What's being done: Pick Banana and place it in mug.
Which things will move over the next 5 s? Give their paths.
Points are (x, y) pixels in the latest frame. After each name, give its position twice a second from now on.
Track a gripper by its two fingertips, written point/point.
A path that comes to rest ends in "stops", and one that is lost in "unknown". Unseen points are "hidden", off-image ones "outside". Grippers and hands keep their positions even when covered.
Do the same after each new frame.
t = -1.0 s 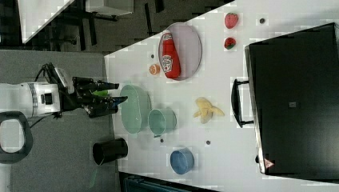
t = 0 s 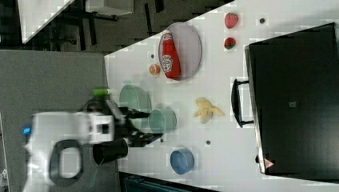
yellow peeled toy banana: (207, 110) (207, 110) (207, 109) (206, 107) (206, 106) (175, 101) (155, 105) (145, 114) (141, 121) (152, 122) (157, 123)
black robot gripper: (150, 115)/(163, 135) (171, 105)/(187, 117) (184, 104)/(200, 111) (192, 108)/(203, 113) (200, 112)/(207, 115) (174, 111)/(179, 112) (154, 115)/(159, 117) (143, 122)/(147, 125) (137, 126)/(142, 130) (140, 122)/(149, 132) (131, 116)/(142, 131)

